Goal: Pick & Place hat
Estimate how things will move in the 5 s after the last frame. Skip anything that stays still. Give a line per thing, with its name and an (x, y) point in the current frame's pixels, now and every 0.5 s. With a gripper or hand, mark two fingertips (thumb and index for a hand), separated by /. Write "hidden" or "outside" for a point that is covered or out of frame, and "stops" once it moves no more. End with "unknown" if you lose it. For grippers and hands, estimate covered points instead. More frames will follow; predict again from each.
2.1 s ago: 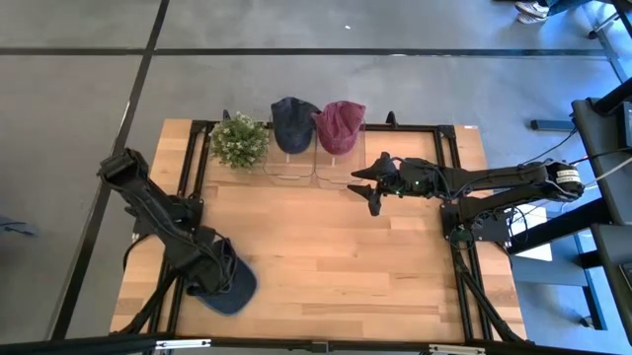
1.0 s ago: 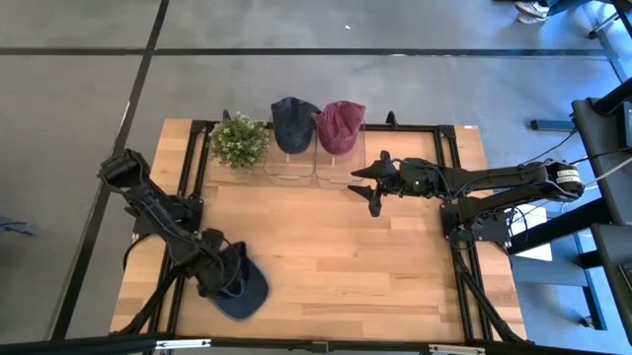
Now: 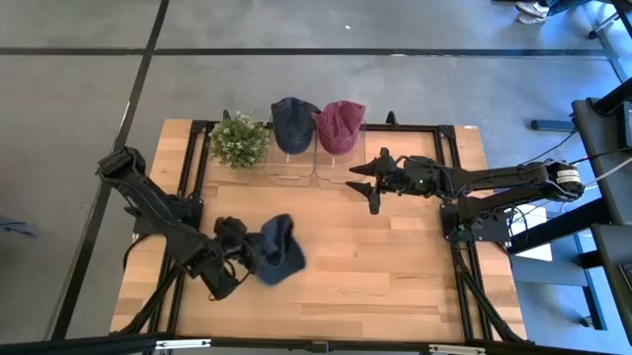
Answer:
blue baseball cap: (274, 250) (303, 230) (307, 242) (297, 244) (287, 247) (286, 232) (286, 227) (284, 220) (282, 211) (279, 202) (282, 208)
robot's left gripper: (262, 234)/(262, 234) (303, 222)/(303, 222) (322, 234)/(322, 234) (308, 238)/(308, 238) (288, 228)/(288, 228) (290, 211)/(290, 211) (283, 207)/(283, 207) (286, 193)/(285, 195) (278, 181)/(273, 189) (282, 140)/(275, 149) (279, 152)/(276, 158)
robot's right gripper: (346, 182)/(349, 171) (345, 190)/(347, 179) (345, 186)/(346, 175) (353, 199)/(347, 190) (342, 198)/(336, 189) (323, 210)/(315, 205) (317, 216)/(307, 212) (311, 208)/(310, 208) (310, 203)/(310, 203) (307, 207)/(307, 207) (309, 212)/(309, 212)

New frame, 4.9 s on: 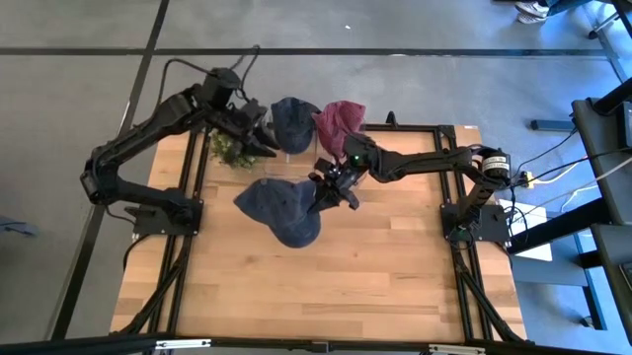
blue baseball cap: (282, 209) (282, 205) (282, 204) (282, 204) (282, 204) (282, 204) (282, 203) (282, 203) (282, 201) (283, 199) (283, 196)
robot's left gripper: (279, 149)/(276, 155) (270, 160)/(269, 167) (273, 157)/(272, 164) (271, 163)/(269, 169) (270, 170)/(267, 177) (269, 174)/(267, 181) (269, 178)/(267, 186) (269, 179)/(267, 186) (269, 172)/(268, 180) stops

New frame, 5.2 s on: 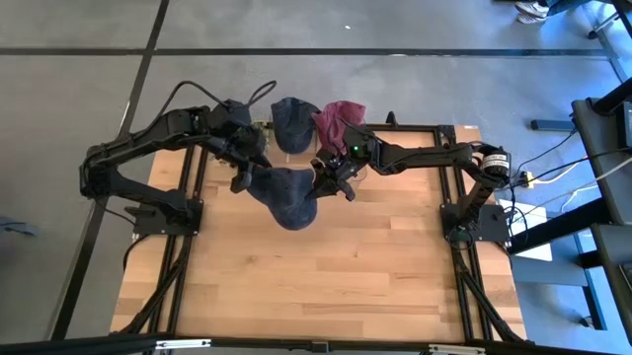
blue baseball cap: (283, 194) (285, 188) (289, 171) (294, 149) (291, 139) stops
hand on the left: outside outside outside outside outside outside (268, 353)/(261, 346) (252, 353)/(252, 340) (247, 353)/(245, 346) outside outside
robot's left gripper: (271, 169)/(270, 177) (274, 167)/(273, 170) (275, 154)/(275, 157) (283, 129)/(283, 132) (287, 117)/(287, 120) (302, 111)/(300, 113) (301, 113)/(300, 116) (297, 108)/(296, 112) (296, 104)/(295, 113) (293, 101)/(296, 111) (275, 141)/(276, 151)
robot's right gripper: (306, 198)/(306, 198) (306, 199)/(306, 198) (316, 183)/(310, 177) (334, 144)/(338, 134) (350, 149)/(356, 139) (350, 149)/(357, 139) (352, 152)/(359, 143) (352, 152)/(359, 143) (352, 152)/(359, 143) (346, 162)/(350, 151) (374, 178)/(374, 166)

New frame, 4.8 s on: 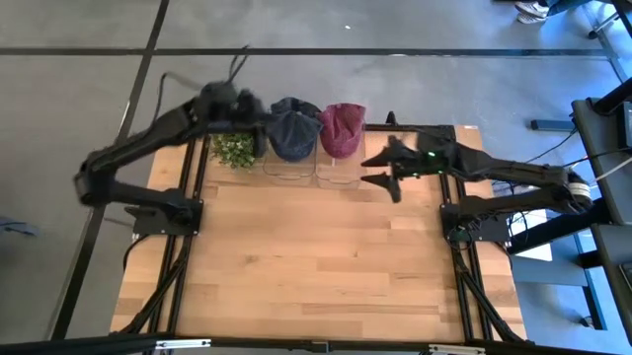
robot's left gripper: (281, 119)/(284, 128) (266, 160)/(267, 169) (255, 164)/(255, 172) (248, 162)/(249, 170) (239, 155)/(241, 162) (237, 152)/(241, 158) (240, 156)/(244, 162) stops
robot's right gripper: (359, 178)/(360, 166) (387, 181)/(387, 169) (397, 186)/(395, 174) (409, 184)/(406, 171) (417, 182)/(415, 170) (413, 180)/(412, 168) (408, 182)/(407, 170) (397, 187)/(398, 177) stops

